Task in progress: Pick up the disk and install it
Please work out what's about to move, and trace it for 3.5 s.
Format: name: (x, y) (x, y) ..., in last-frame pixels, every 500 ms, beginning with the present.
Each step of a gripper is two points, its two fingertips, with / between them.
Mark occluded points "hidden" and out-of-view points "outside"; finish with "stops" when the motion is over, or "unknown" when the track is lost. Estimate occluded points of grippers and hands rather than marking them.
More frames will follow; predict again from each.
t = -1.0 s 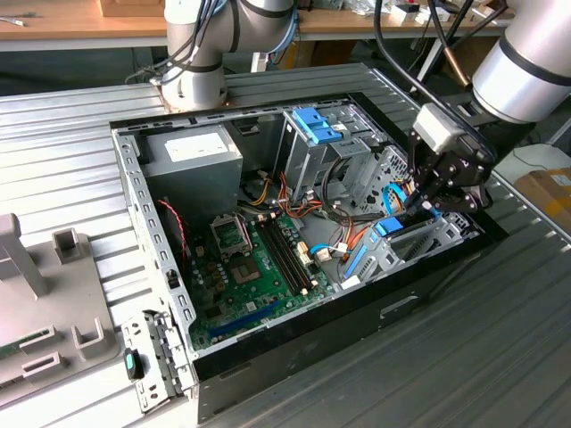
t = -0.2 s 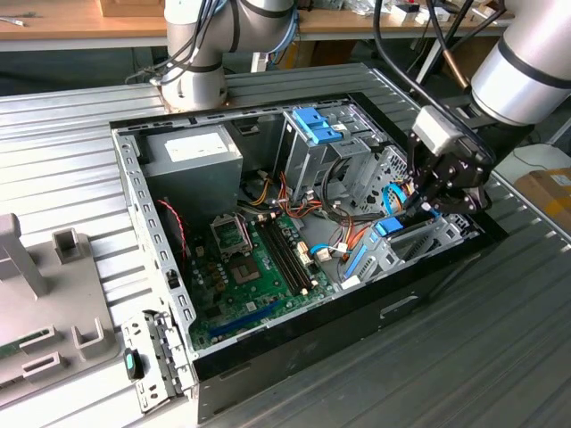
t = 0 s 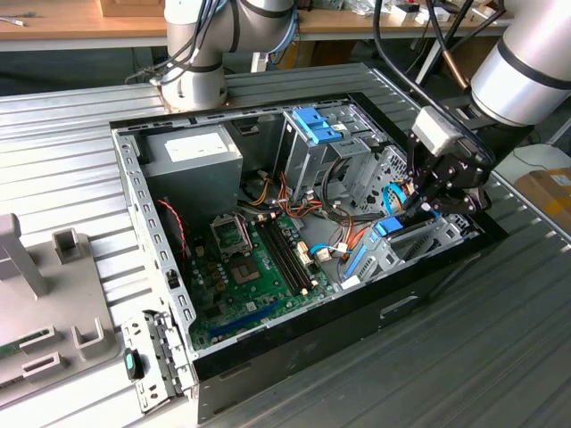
gripper: (414, 205)/(417, 209) (413, 207)/(416, 210) (412, 208)/(415, 212) (412, 209)/(415, 212) (409, 205)/(418, 216) (415, 197)/(423, 209) (426, 180)/(436, 192) (433, 171)/(442, 183)

